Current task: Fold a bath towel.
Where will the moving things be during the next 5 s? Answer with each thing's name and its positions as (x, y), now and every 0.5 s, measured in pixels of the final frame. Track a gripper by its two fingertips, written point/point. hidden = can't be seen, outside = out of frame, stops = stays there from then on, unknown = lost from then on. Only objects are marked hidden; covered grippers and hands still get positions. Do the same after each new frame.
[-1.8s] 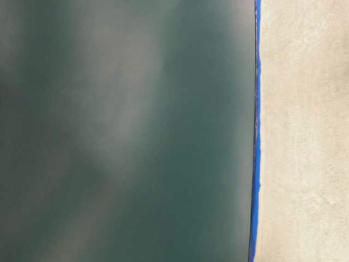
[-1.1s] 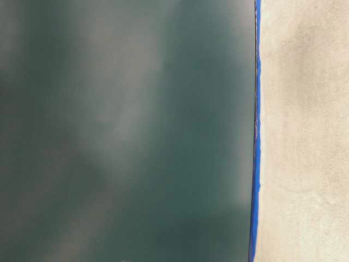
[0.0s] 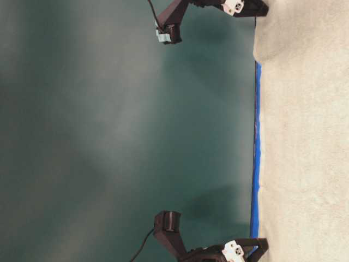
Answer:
beige bath towel: (304, 130) (288, 132) (273, 133) (272, 131) (306, 131) (341, 115) (344, 115) stops
left gripper: (268, 246)/(266, 240) (230, 245)/(228, 241) (200, 244)/(198, 241) outside outside outside outside outside outside outside outside
right gripper: (268, 11)/(267, 8) (240, 5)/(238, 3) (218, 0)/(216, 0) outside outside outside outside outside outside outside outside

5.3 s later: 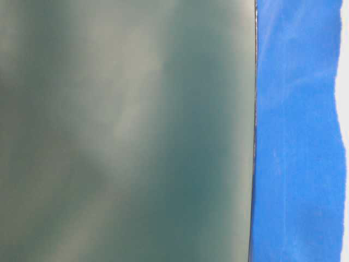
beige bath towel: (344, 115) (287, 126) (230, 137) (185, 134) (232, 134) (280, 126) (306, 114) (309, 106) stops

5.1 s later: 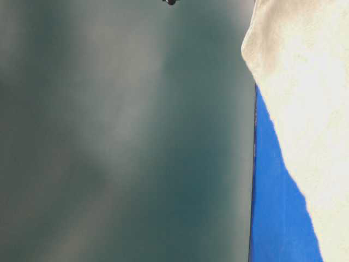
beige bath towel: (309, 106) (313, 121) (317, 135) (317, 138) (314, 133) (313, 132) (313, 132) (313, 132) (313, 132) (301, 153) (297, 135)
left gripper: outside outside outside outside outside outside outside outside outside (234, 185)/(232, 174) (281, 74)/(278, 64)
right gripper: outside outside (348, 117)/(348, 112) (348, 130)/(348, 124) (282, 117)/(279, 110) (249, 74)/(247, 68) (231, 25)/(229, 21) (233, 20)/(232, 16) outside outside outside

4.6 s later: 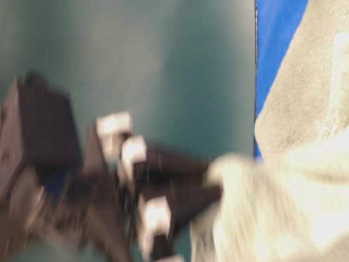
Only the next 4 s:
beige bath towel: (297, 158) (297, 128) (299, 127) (302, 126) stops
left gripper: (234, 185)/(232, 174) (293, 44)/(291, 34) (299, 11)/(278, 0) (224, 40)/(199, 31) (123, 151)/(111, 145) outside outside outside outside

